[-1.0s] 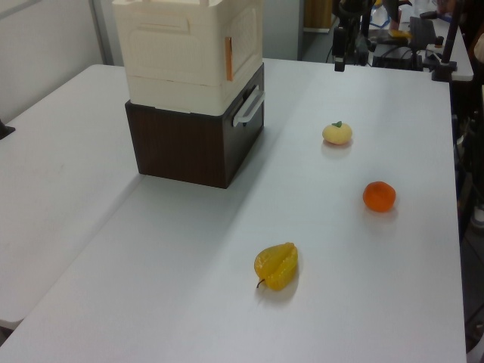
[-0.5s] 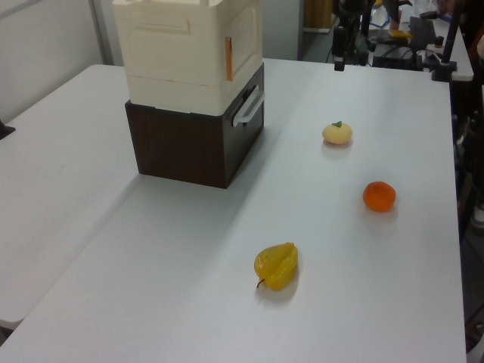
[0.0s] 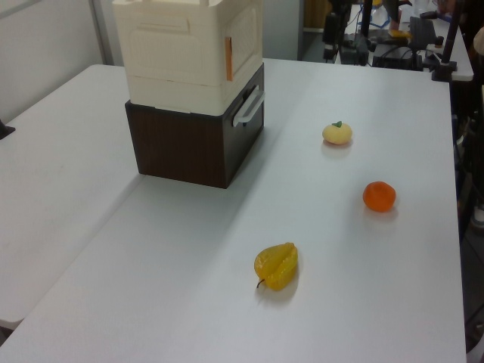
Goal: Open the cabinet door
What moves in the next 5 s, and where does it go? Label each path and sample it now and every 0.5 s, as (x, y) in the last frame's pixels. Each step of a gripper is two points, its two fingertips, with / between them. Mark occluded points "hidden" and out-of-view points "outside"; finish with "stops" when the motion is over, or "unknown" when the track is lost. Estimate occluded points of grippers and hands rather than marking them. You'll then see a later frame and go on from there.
gripper: (336, 45)/(327, 59) (283, 48)/(273, 61) (247, 51)/(234, 62) (237, 50)/(226, 60) (234, 52)/(227, 60) (233, 57)/(229, 62) (233, 60)/(230, 63) (236, 61)/(234, 63) (241, 62)/(239, 64) (255, 66)/(250, 73) (280, 49)/(270, 64)

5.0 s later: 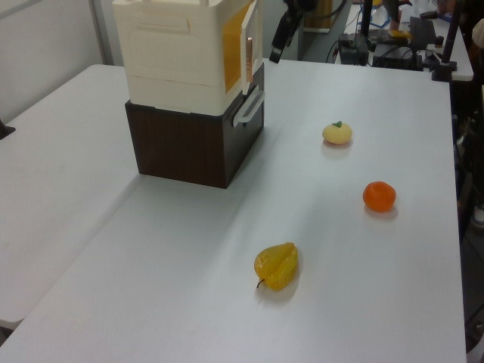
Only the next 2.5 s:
cream cabinet door with copper handle: (250, 44) (253, 45) (255, 45) (259, 45) (282, 42) (296, 38)
gripper: (283, 46)/(272, 61) (278, 9)/(266, 22) (249, 3)/(237, 15) (246, 27)/(235, 41) (272, 32)/(262, 46) (312, 39)/(302, 55)

